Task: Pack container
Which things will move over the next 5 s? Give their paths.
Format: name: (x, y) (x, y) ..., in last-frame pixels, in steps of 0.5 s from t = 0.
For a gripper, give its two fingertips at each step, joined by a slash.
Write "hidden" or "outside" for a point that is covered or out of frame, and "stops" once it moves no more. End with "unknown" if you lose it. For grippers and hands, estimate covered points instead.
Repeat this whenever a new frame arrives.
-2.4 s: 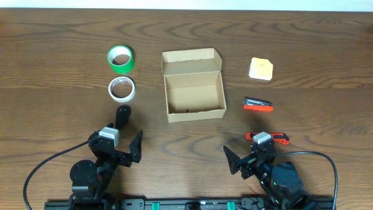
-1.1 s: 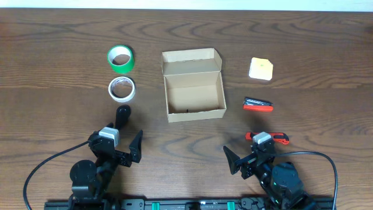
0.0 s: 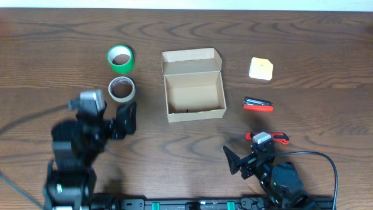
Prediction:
green tape roll: (121, 59) (121, 59) (121, 59) (121, 59) (121, 59) (122, 60) (122, 62) (140, 57) (159, 59) (176, 79) (183, 92)
robot's left gripper: (107, 99)/(134, 100) (114, 67)/(141, 67) (108, 49)/(135, 46) (114, 54)/(140, 52) (120, 58)/(143, 57) (130, 59)/(141, 59) (132, 60)/(133, 60) (134, 41)/(135, 41) (170, 53)/(171, 53) (189, 80)/(189, 80) (197, 95)/(198, 96)

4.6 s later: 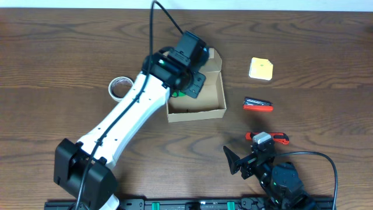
green tape roll: (180, 83) (184, 94) (184, 96) stops
white tape roll: (122, 89) (122, 89) (122, 89) (122, 89) (122, 89) (122, 89) (122, 89) (122, 90) (122, 92) (139, 89) (183, 91)
black correction tape dispenser: hidden (122, 117) (122, 117) (122, 117) hidden (122, 117) (122, 117) (123, 118) (124, 124) (124, 126) hidden
robot's left gripper: (193, 83)/(193, 83) (198, 94)/(198, 95) (195, 95)/(196, 96) (189, 92)/(202, 99) (178, 77)/(195, 85) (110, 68)/(129, 67) (123, 84)/(139, 84) (128, 91)/(140, 91) (134, 92)/(135, 92) (140, 68)/(140, 68) (196, 90)/(197, 90)

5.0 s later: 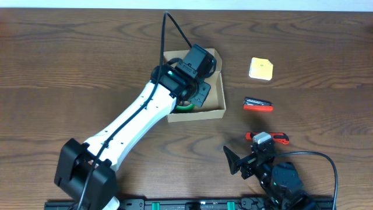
robot's left gripper: (196, 90)/(197, 90) (197, 94)/(198, 95) (193, 93)/(194, 94) (189, 92)/(197, 96) (182, 87)/(192, 93) (151, 113)/(164, 121) (131, 117)/(159, 132) (128, 119)/(159, 135) stops
robot's right gripper: (225, 147)/(250, 135) (225, 147)/(250, 135) (225, 147)/(250, 135) (225, 147)/(250, 135) (225, 147)/(250, 135) (225, 147)/(250, 135) (225, 147)/(250, 135) (229, 134)/(246, 133) (238, 126)/(259, 125) (254, 90)/(284, 98) (254, 59)/(284, 65)

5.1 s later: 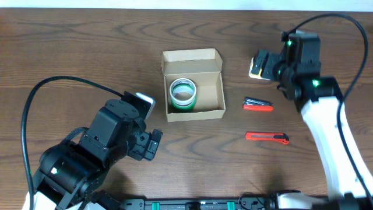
yellow sticky note pad: (261, 69) (261, 69) (261, 69) (261, 69) (261, 69) (261, 69) (260, 67) (260, 64) (255, 57) (233, 52) (201, 71)
robot's right gripper: (256, 57)/(285, 64) (259, 55)/(284, 64) (257, 55)/(281, 65) (251, 59)/(275, 66) (250, 62)/(274, 68) (251, 63)/(275, 69) (251, 64)/(274, 70) (254, 62)/(272, 67) (252, 45)/(271, 49) (218, 48)/(236, 48) (180, 73)/(198, 67)

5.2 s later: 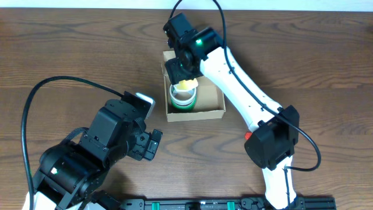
yellow sticky note pad: (185, 79) (185, 81) (185, 84) (184, 88) stops
robot's right gripper: (174, 77)/(192, 72) (176, 77)/(194, 74) (175, 79)/(193, 77) (175, 85)/(193, 82) (172, 86)/(192, 83) (170, 86)/(193, 83) (170, 87)/(195, 84) (170, 87)/(196, 83) (221, 69)/(253, 67) (246, 88)/(274, 83) (254, 102)/(277, 89)

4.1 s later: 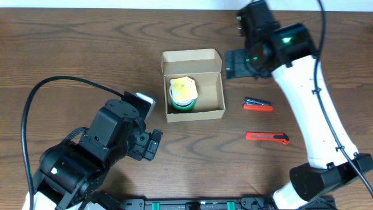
red and black stapler: (258, 104) (258, 104) (258, 104) (258, 104) (258, 104) (257, 105) (255, 106) (244, 100) (228, 81) (219, 88) (217, 92)
robot's right gripper: (233, 71)/(264, 69) (247, 94)/(274, 87) (253, 104)/(274, 90) (251, 108)/(267, 89) (250, 114)/(262, 98) (254, 110)/(259, 102) (250, 108)/(253, 105) (246, 93)/(251, 93) (224, 75)/(228, 73) (214, 86)/(220, 86) (214, 88)/(220, 89)

